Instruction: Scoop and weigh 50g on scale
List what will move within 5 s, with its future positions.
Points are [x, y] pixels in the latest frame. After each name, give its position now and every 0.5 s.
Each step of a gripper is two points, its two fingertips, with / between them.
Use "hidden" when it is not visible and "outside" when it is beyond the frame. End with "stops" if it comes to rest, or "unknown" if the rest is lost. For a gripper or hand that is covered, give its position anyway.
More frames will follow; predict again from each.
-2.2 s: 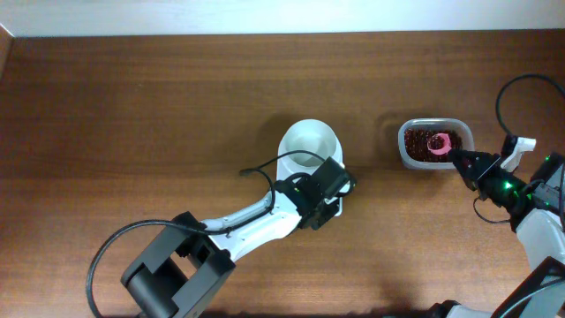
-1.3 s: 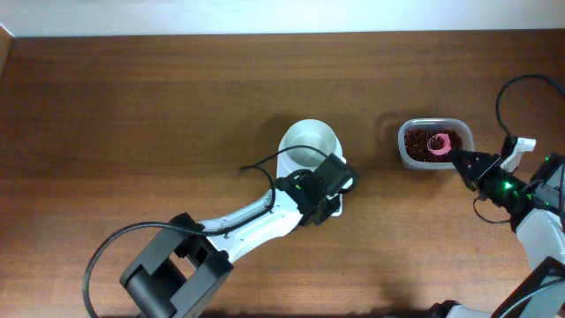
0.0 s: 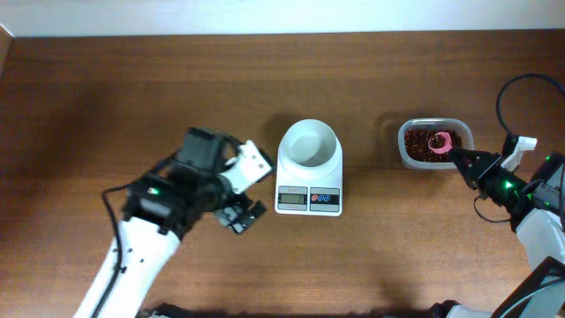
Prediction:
pink scoop: [443, 144] [442, 146] [440, 145] [440, 144] [438, 140] [433, 134] [373, 122] [335, 130] [335, 125] [321, 135] [322, 140]
robot's right gripper: [452, 151]/[452, 152] [452, 153]/[452, 153] [450, 152]/[450, 152] [449, 152]/[449, 152] [450, 148]/[450, 148] [444, 143]/[444, 143] [386, 130]/[386, 130] [345, 136]/[345, 136] [343, 133]/[343, 134] [330, 143]/[330, 143] [331, 148]/[331, 148]

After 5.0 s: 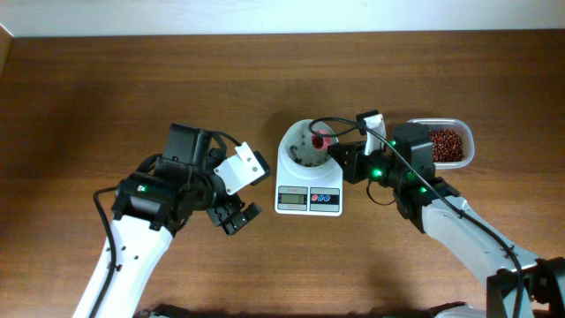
pink scoop: [322, 140] [323, 139] [323, 138] [321, 133] [382, 108] [435, 115] [434, 137] [428, 149] [435, 145] [442, 141] [424, 130]
robot's right gripper: [331, 148]/[331, 148] [327, 142]/[327, 142] [331, 146]/[331, 146] [333, 146]/[333, 146] [392, 113]/[392, 113] [443, 124]/[443, 124] [439, 149]/[440, 149] [425, 157]/[425, 157] [442, 153]/[443, 153] [453, 146]/[453, 146] [446, 136]/[446, 136]

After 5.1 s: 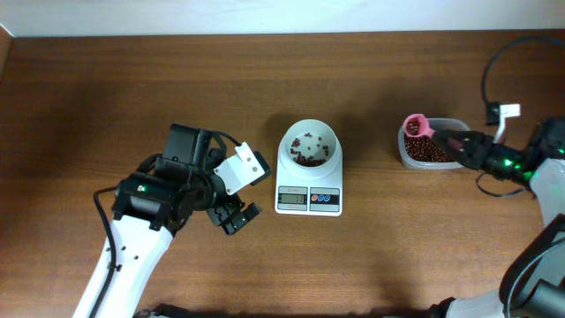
pink scoop: [420, 127] [357, 128] [331, 127] [330, 124] [331, 118] [331, 113] [405, 107] [444, 129] [443, 144] [424, 140] [425, 140]
robot's right gripper: [434, 135]/[434, 135] [364, 131]/[364, 131] [345, 131]/[345, 131] [346, 130]/[346, 130] [346, 127]/[346, 127] [346, 121]/[346, 121] [422, 90]/[423, 90] [460, 138]/[461, 138] [449, 147]/[449, 147] [427, 142]/[427, 142] [429, 142]/[429, 142]

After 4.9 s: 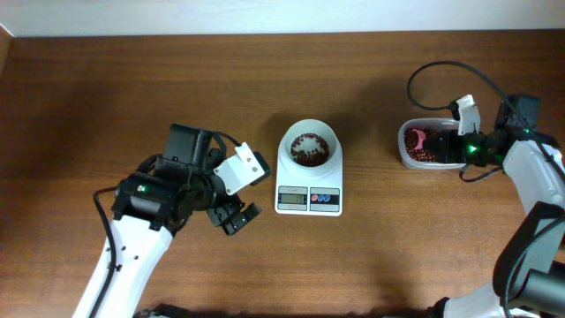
pink scoop: [420, 140] [446, 140] [427, 127] [365, 117] [326, 119] [318, 121] [345, 64] [407, 66] [445, 117] [451, 140] [445, 139]
robot's right gripper: [425, 142]/[425, 142] [456, 144]/[456, 144] [451, 134]/[451, 134] [378, 121]/[378, 121] [336, 127]/[336, 127] [335, 127]/[335, 127] [350, 91]/[350, 91] [418, 69]/[419, 69] [468, 130]/[468, 130] [459, 139]/[459, 139] [438, 137]/[438, 137]

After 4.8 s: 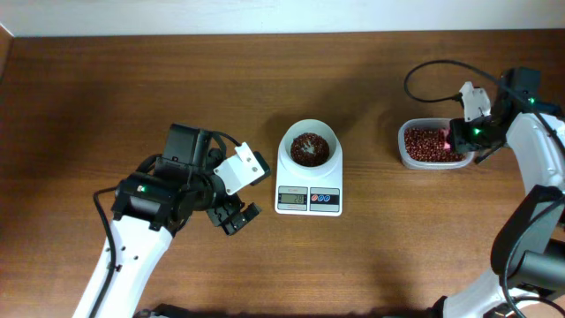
pink scoop: [446, 139] [448, 138] [423, 128] [377, 120] [345, 126] [323, 133] [317, 134] [317, 129] [318, 127] hidden hidden
robot's right gripper: [448, 138]/[448, 138] [460, 140]/[460, 140] [461, 128]/[461, 128] [380, 125]/[380, 125] [342, 130]/[342, 130] [331, 138]/[331, 138] [324, 135]/[324, 134] [324, 133]/[324, 133] [324, 130]/[324, 130] [401, 86]/[401, 86] [446, 128]/[446, 128]

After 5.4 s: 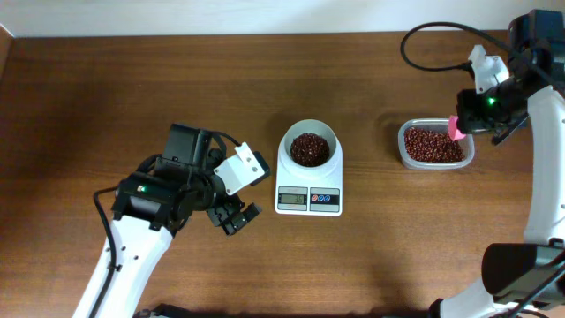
pink scoop: [456, 128] [452, 133] [449, 140] [446, 147] [439, 151] [431, 149] [446, 139] [416, 140] [362, 146] [312, 150] [322, 137]
robot's right gripper: [458, 126]/[458, 126] [452, 134]/[452, 134] [461, 132]/[462, 132] [458, 142]/[458, 142] [438, 146]/[438, 146] [435, 145]/[436, 145] [465, 136]/[465, 136] [462, 129]/[462, 129] [375, 125]/[375, 125] [326, 145]/[326, 145] [333, 132]/[333, 132]

